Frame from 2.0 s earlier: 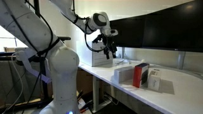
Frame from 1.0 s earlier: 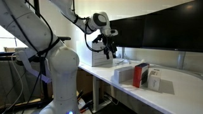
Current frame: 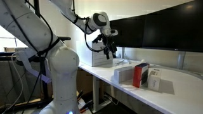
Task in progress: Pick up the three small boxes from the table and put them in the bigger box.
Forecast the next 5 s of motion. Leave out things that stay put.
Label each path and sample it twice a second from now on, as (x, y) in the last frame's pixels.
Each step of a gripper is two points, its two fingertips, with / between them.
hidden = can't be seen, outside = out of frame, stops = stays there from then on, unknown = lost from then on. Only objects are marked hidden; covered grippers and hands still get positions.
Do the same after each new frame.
gripper: (115, 58)/(109, 59) (115, 58)/(109, 59) (115, 58)/(109, 59) (115, 58)/(109, 59) (115, 58)/(109, 59) (115, 58)/(109, 59) (115, 58)/(109, 59) (115, 58)/(109, 59) (136, 47)/(126, 50) (173, 38)/(156, 43) (198, 33)/(175, 38)

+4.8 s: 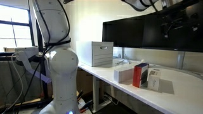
red and blue box: (141, 75) (141, 75) (141, 75) (141, 75) (141, 75) (141, 75) (141, 75) (141, 75) (140, 75) (139, 75) (137, 71)
gripper: (193, 36)/(171, 41) (196, 33)/(174, 38) (196, 33)/(174, 38) (194, 36)/(172, 41) (183, 49)/(162, 50) (174, 54)/(154, 54) (160, 52)/(144, 52) (158, 54)/(142, 54) (152, 63)/(137, 61) (142, 76)/(131, 73) (139, 73)/(134, 72)

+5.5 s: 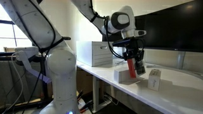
red and blue box: (136, 67) (124, 56) (115, 46) (113, 39) (111, 33) (109, 29) (106, 28) (101, 30) (99, 34) (98, 40) (96, 42)
gripper: (138, 67)/(133, 67) (126, 57)/(121, 57) (117, 47)/(113, 48) (116, 37)/(111, 39) (114, 33)/(110, 35) (112, 29)/(108, 30) (108, 28)/(104, 29) (102, 29)/(99, 30) (99, 34)/(95, 34) (96, 36)/(92, 36) (99, 32)/(93, 32)

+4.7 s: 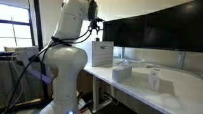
gripper: (97, 35)/(92, 35) (102, 30)/(95, 30) (110, 24)/(103, 26) (121, 20)/(112, 22) (129, 20)/(119, 24) (134, 28)/(124, 31) (133, 31)/(123, 33) (136, 39)/(126, 42) (140, 43)/(129, 47) (140, 50)/(128, 53) (133, 58)/(121, 59)

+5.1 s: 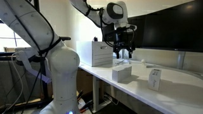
small plain white box: (122, 73) (122, 73) (122, 73) (122, 73) (122, 73) (122, 74) (122, 74) (123, 74) (121, 72) (117, 66) (113, 58)
gripper: (130, 58)/(119, 59) (125, 60)/(115, 60) (124, 64)/(114, 64) (124, 64)/(114, 63) (124, 68)/(114, 67) (126, 71)/(115, 70) (126, 77)/(118, 76) (126, 78)/(119, 76) (124, 76)/(117, 75) (120, 69)/(113, 69) (116, 61)/(109, 62)

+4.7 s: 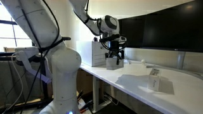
small plain white box: (115, 63) (113, 55) (110, 46) (111, 40) (111, 36) (109, 33) (104, 33) (100, 34) (99, 34) hidden hidden
gripper: (118, 66)/(111, 67) (115, 59)/(108, 59) (115, 49)/(108, 49) (115, 41)/(108, 42) (114, 38)/(108, 39) (113, 34)/(108, 35) (106, 35)/(102, 35) (103, 35)/(98, 36) (101, 36)/(97, 37) (102, 37)/(95, 38) (107, 33)/(99, 35)

